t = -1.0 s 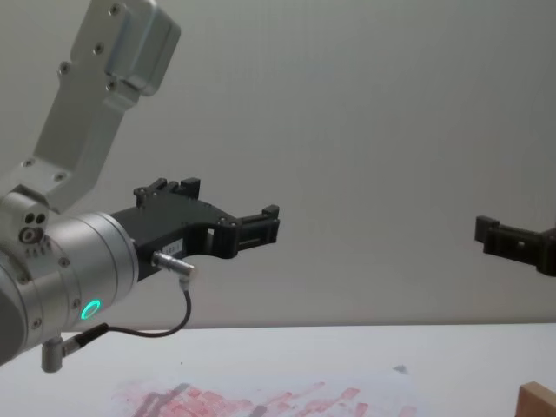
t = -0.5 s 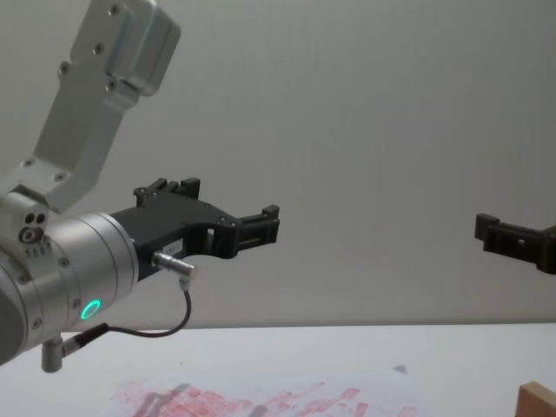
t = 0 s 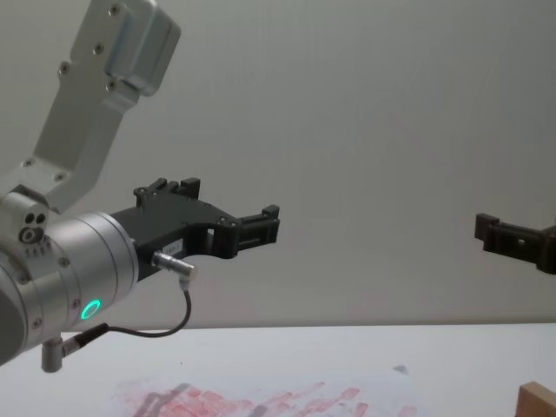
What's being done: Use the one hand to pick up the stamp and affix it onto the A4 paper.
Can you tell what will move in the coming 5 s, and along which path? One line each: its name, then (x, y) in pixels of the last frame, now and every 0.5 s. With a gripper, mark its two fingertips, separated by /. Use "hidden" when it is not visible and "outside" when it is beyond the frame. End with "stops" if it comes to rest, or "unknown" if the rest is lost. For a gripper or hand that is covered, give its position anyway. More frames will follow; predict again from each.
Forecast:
wooden block stamp: (540, 410) (540, 410) (540, 410) (540, 410) (540, 410) (540, 410) (540, 410) (540, 410) (531, 394) (492, 354) (435, 345)
right gripper: (481, 226)/(554, 204) (481, 226)/(554, 204) (506, 281)/(554, 260) (531, 335)/(554, 316) (533, 384)/(554, 367) (515, 409)/(554, 392) (509, 414)/(554, 398) (517, 413)/(553, 402) (513, 397)/(541, 388) (476, 356)/(503, 348) (420, 346)/(447, 338)

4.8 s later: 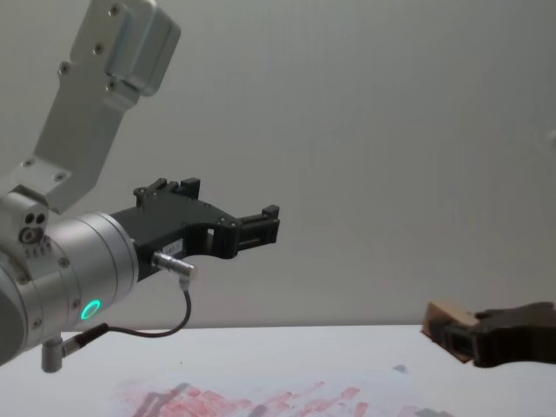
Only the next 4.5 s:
wooden block stamp: (451, 331) (411, 367) (386, 407) (369, 412) (373, 351) (427, 345) (491, 355) (543, 370) (546, 398) (547, 414)
white paper with red marks: (265, 403) (265, 403) (258, 405) (247, 401) (242, 397) stops
right gripper: (436, 332)/(463, 324) (397, 367)/(423, 359) (374, 408)/(399, 405) (357, 415)/(383, 408) (361, 352)/(386, 344) (414, 345)/(439, 337) (478, 355)/(504, 347) (530, 370)/(554, 362) (532, 399)/(554, 392) (533, 415)/(554, 411)

